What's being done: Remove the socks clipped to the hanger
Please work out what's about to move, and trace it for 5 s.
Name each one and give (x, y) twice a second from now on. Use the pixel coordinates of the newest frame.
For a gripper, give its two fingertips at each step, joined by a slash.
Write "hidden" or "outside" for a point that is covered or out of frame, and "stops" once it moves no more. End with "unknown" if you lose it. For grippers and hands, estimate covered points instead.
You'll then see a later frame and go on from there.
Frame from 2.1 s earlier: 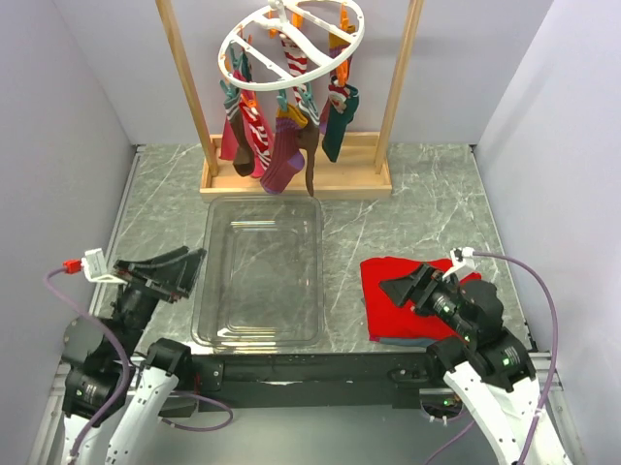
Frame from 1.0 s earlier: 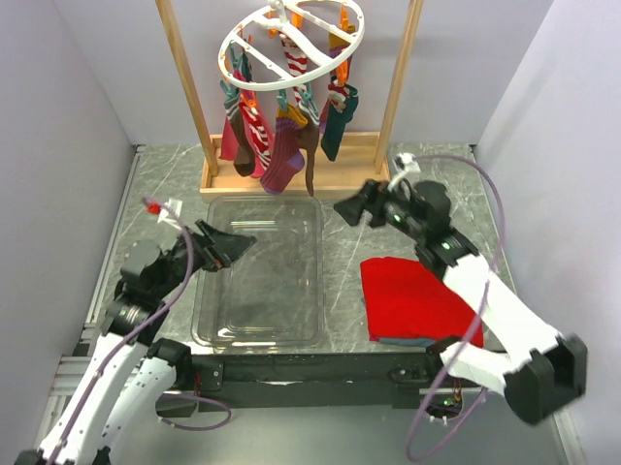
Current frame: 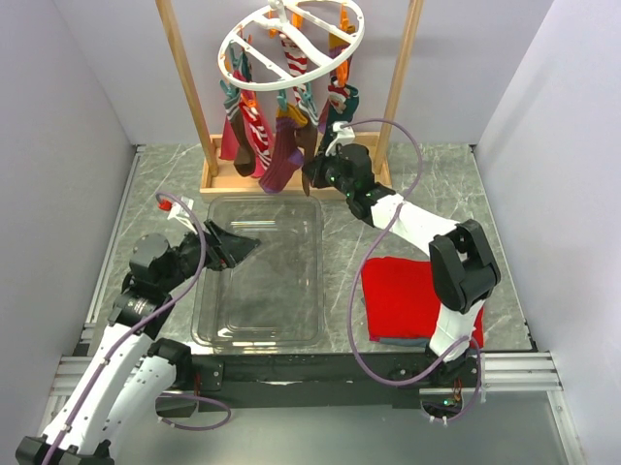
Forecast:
brown sock with striped cuff: (308, 143) (310, 156) (311, 168) (307, 172) (303, 172) (300, 174) (300, 174) (300, 175) (297, 187) (287, 225) (278, 226)
robot's left gripper: (244, 242)/(259, 240) (259, 239)/(274, 235) (285, 224)/(298, 225) (297, 225)/(301, 225) (298, 223)/(298, 223) (296, 226)/(296, 226) (295, 226)/(295, 226) (294, 226)/(294, 226) (293, 227)/(293, 227) (285, 232)/(285, 232) (272, 195)/(272, 195)
robot's right gripper: (304, 168)/(304, 168) (303, 177)/(303, 177) (300, 209)/(300, 209) (297, 212)/(297, 212) (301, 153)/(327, 147) (299, 115)/(325, 104) (299, 96)/(319, 87) (296, 96)/(313, 88) (301, 90)/(304, 89) stops

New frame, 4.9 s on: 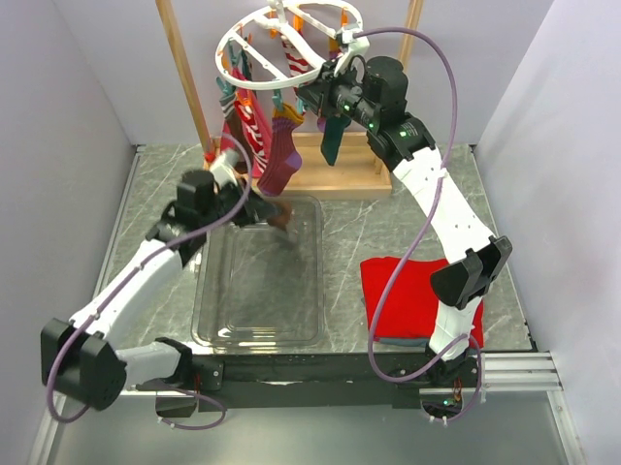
brown sock with striped cuff: (280, 217) (269, 251) (260, 271) (256, 286) (252, 298) stops
robot's left gripper: (278, 210)/(278, 210) (272, 262)/(272, 262) (262, 282)/(263, 281) (248, 287)/(262, 276) (238, 297)/(254, 285) (251, 265)/(263, 256) (255, 201)/(271, 193) (252, 207)/(265, 200) (249, 219)/(264, 213) (252, 225)/(269, 217) (267, 223)/(280, 218)
robot's right gripper: (300, 90)/(301, 89) (299, 93)/(301, 93) (297, 95)/(299, 95) (298, 97)/(302, 95) (300, 132)/(328, 126) (317, 141)/(350, 133) (309, 172)/(337, 162) (282, 189)/(305, 181) (272, 179)/(289, 173) (282, 180)/(282, 180) (286, 184)/(286, 184)

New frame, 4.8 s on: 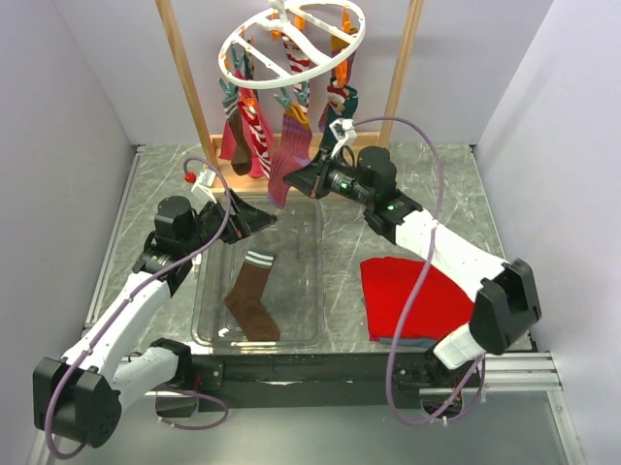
maroon sock with orange cuff: (291, 157) (289, 160) (288, 166) (282, 169) (273, 174) (273, 175) (275, 178) (275, 179) (277, 176) (282, 164) (282, 158)
robot's left gripper: (260, 224)/(275, 218) (281, 221)/(294, 219) (283, 215)/(295, 214) (284, 217)/(284, 217) (279, 223)/(279, 223) (280, 228)/(280, 228) (281, 232)/(281, 232) (280, 235)/(280, 235) (279, 237)/(282, 238) (252, 192)/(272, 196) (248, 131)/(264, 132)
robot's right gripper: (285, 177)/(285, 177) (283, 202)/(283, 202) (281, 202)/(281, 202) (277, 207)/(282, 206) (267, 158)/(292, 150) (275, 175)/(303, 170) (267, 188)/(286, 188) (281, 149)/(297, 149) (280, 132)/(282, 132) (279, 133)/(279, 133) (278, 138)/(278, 138)

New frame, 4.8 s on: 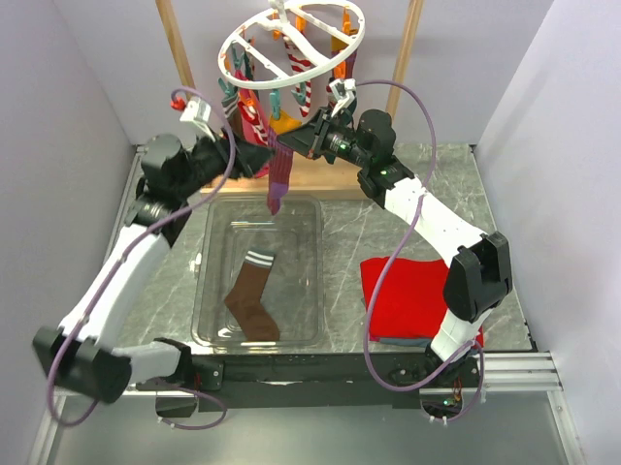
maroon sock with orange cuff: (281, 158) (282, 157) (283, 155) (284, 153) (285, 155) (288, 170) (292, 214) (286, 263) (276, 271) stops
robot's left gripper: (257, 147)/(273, 149) (256, 101)/(267, 108) (265, 100)/(276, 106) (279, 96)/(285, 99) (283, 94)/(285, 94) (283, 91)/(284, 91) (273, 109)/(282, 106) (247, 136)/(261, 140) (231, 169)/(250, 174) (212, 180)/(236, 186) (215, 183)/(238, 187)
robot's right gripper: (278, 137)/(278, 137) (277, 138)/(277, 138) (278, 138)/(278, 138) (278, 137)/(278, 137) (279, 137)/(279, 137) (282, 147)/(282, 147) (286, 192)/(286, 192) (277, 264)/(277, 264) (263, 235)/(263, 235) (258, 217)/(277, 214) (264, 183)/(289, 175)

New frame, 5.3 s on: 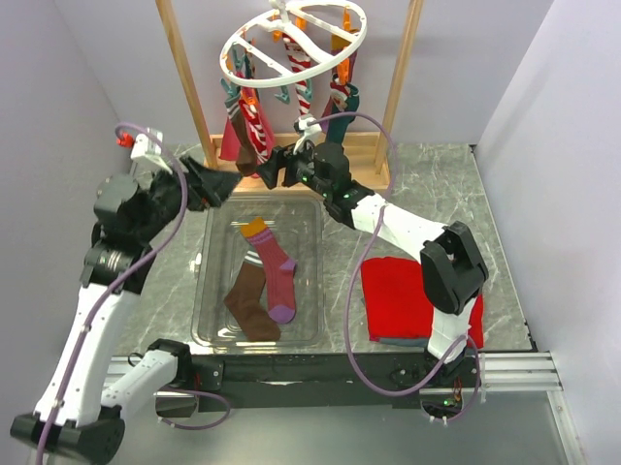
red and white striped sock: (257, 136) (257, 136) (256, 137) (257, 137) (257, 137) (255, 137) (254, 137) (252, 140) (253, 143) (259, 152) (266, 169)
robot's left gripper: (217, 175)/(239, 172) (212, 146)/(234, 137) (204, 144)/(225, 134) (205, 144)/(225, 135) (208, 142)/(229, 133) (220, 120)/(239, 112) (235, 103)/(259, 96) (234, 104)/(257, 98) (244, 98)/(252, 96) (248, 99)/(256, 98) (250, 100)/(258, 98)
robot's right gripper: (256, 167)/(278, 158) (253, 158)/(275, 149) (257, 142)/(278, 134) (248, 119)/(265, 112) (246, 122)/(265, 114) (248, 130)/(257, 126) (254, 131)/(254, 131) (250, 134)/(250, 134) (252, 132)/(252, 132) (259, 144)/(259, 144) (264, 154)/(264, 154)

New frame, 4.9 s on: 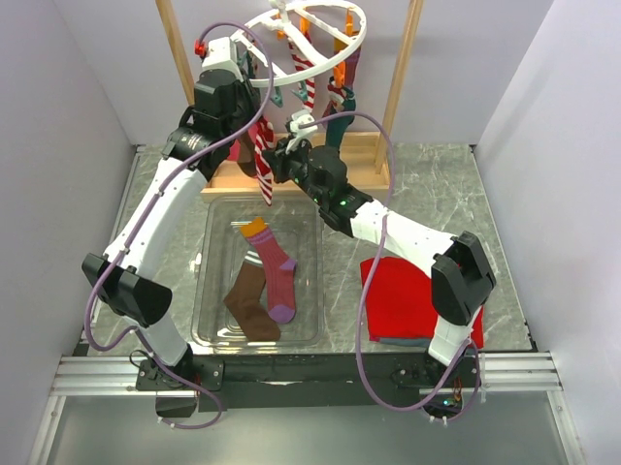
red and white striped sock: (263, 160) (275, 197) (282, 245) (270, 279) (269, 282) (274, 282) stops
brown sock with striped cuff: (244, 137) (241, 136) (239, 137) (237, 133) (239, 135) (237, 134) (239, 135) (238, 135) (237, 135) (238, 143) (244, 159)
robot's left gripper: (249, 100)/(257, 98) (242, 105)/(269, 99) (233, 116)/(268, 110) (205, 162)/(239, 161) (187, 176)/(223, 175) (183, 181)/(218, 181) (150, 184)/(187, 179) (128, 193)/(165, 185) (126, 198)/(163, 191) (131, 199)/(166, 193) (183, 191)/(214, 186)
robot's right gripper: (264, 151)/(264, 151) (275, 175)/(275, 175) (279, 246)/(279, 246) (263, 281)/(263, 281) (257, 264)/(257, 264) (263, 253)/(279, 249) (264, 217)/(293, 206) (216, 154)/(246, 144) (223, 144)/(243, 137) (232, 135)/(232, 135) (240, 148)/(240, 148)

